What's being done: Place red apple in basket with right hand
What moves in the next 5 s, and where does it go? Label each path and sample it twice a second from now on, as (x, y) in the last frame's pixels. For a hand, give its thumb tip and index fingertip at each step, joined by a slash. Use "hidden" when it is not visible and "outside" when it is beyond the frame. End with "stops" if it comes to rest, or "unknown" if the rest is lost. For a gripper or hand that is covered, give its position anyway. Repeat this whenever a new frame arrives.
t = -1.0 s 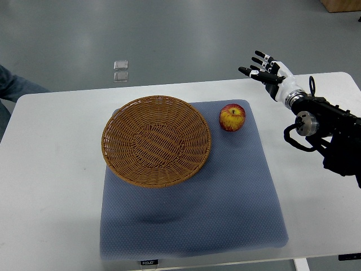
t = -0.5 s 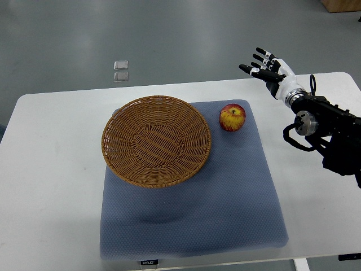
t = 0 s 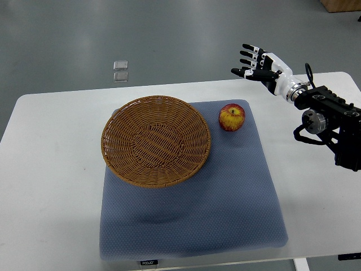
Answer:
red apple: (232, 117) (232, 117) (232, 117) (232, 117) (232, 117) (228, 104) (205, 110) (178, 121) (156, 133) (152, 148) (153, 137)
white and black robot hand: (232, 71)/(243, 46) (221, 104)/(212, 68) (227, 128)/(207, 96) (231, 134)/(206, 106) (236, 134)/(211, 109) (230, 119)/(211, 100) (209, 124)/(188, 107) (184, 135)/(160, 119) (163, 146)/(137, 132) (161, 161)/(134, 148) (153, 154)/(112, 126)

